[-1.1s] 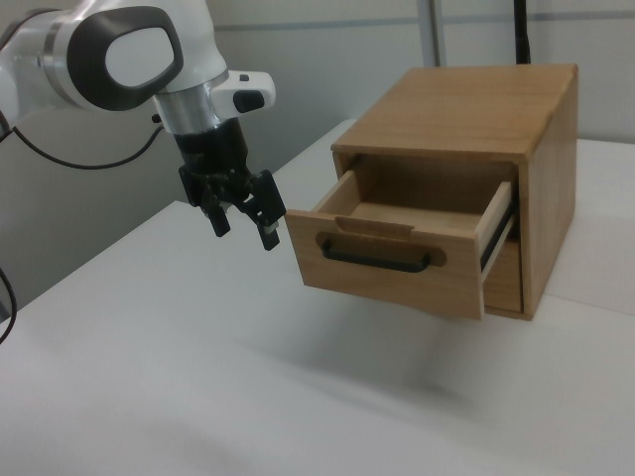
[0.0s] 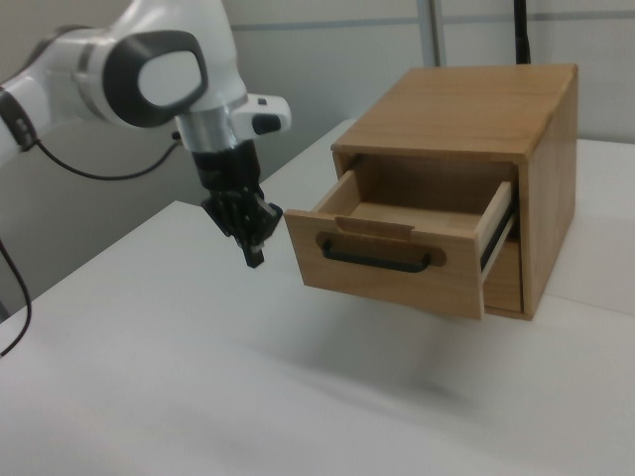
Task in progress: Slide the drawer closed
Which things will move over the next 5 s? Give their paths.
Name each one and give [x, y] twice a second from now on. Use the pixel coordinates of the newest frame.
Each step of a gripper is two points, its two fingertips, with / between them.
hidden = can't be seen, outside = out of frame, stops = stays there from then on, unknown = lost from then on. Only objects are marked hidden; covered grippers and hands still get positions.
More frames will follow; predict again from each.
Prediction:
wooden drawer with black handle: [405, 235] [412, 228] [418, 221] [424, 212] [429, 203] [434, 193] stops
gripper: [258, 263]/[258, 263] [312, 270]/[312, 270] [333, 249]/[332, 248] [376, 211]/[375, 211] [382, 202]/[382, 202] [339, 217]/[339, 217] [268, 228]/[267, 228] [260, 242]/[240, 236] [271, 239]/[229, 228] [273, 239]/[229, 227] [281, 242]/[237, 229]

